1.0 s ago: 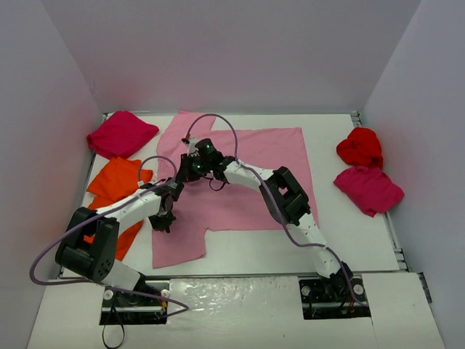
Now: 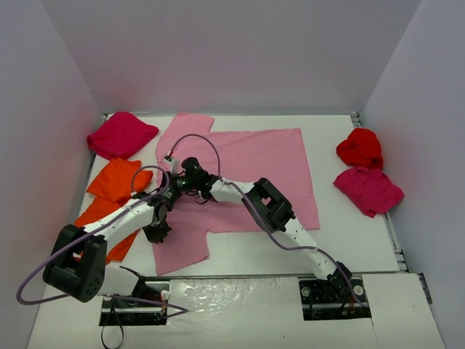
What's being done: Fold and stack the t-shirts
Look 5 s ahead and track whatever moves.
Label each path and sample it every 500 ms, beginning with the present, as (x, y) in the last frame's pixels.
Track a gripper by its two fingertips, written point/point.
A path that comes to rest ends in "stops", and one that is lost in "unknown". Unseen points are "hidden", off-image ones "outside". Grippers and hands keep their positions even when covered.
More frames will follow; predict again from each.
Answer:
robot's left gripper: (154, 239)/(156, 239) (154, 241)/(156, 240) (157, 245)/(158, 244) (158, 251)/(160, 251) (143, 229)/(144, 228) (152, 225)/(153, 224) (157, 222)/(159, 221) (161, 226)/(163, 225) stops
robot's right gripper: (153, 200)/(154, 200) (156, 197)/(157, 197) (157, 196)/(158, 196) (160, 191)/(161, 191) (161, 190)/(162, 190) (162, 191)/(163, 191) (163, 191)/(165, 191) (169, 186)/(170, 186) (174, 178)/(175, 178) (182, 185)/(184, 185) (179, 207)/(181, 206)

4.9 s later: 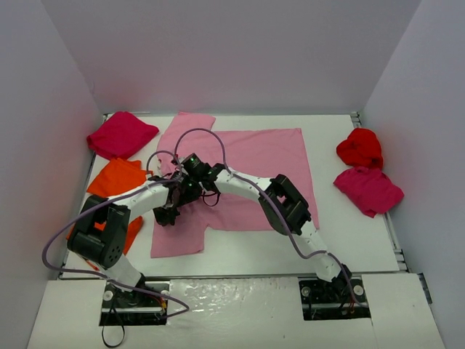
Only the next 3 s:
light pink t-shirt: (222, 182) (223, 181) (223, 181) (223, 181) (223, 181) (226, 179) (230, 177)
robot's left gripper: (163, 227)/(165, 226) (164, 227)/(165, 226) (164, 227)/(165, 226) (164, 227)/(165, 226) (164, 226)/(166, 226) (170, 227)/(172, 227) (206, 233)/(208, 232)
robot's right gripper: (177, 205)/(179, 204) (179, 204)/(181, 203) (179, 204)/(181, 204) (187, 200)/(189, 199) (192, 166)/(194, 166) (191, 173)/(192, 173) (198, 166)/(199, 166)

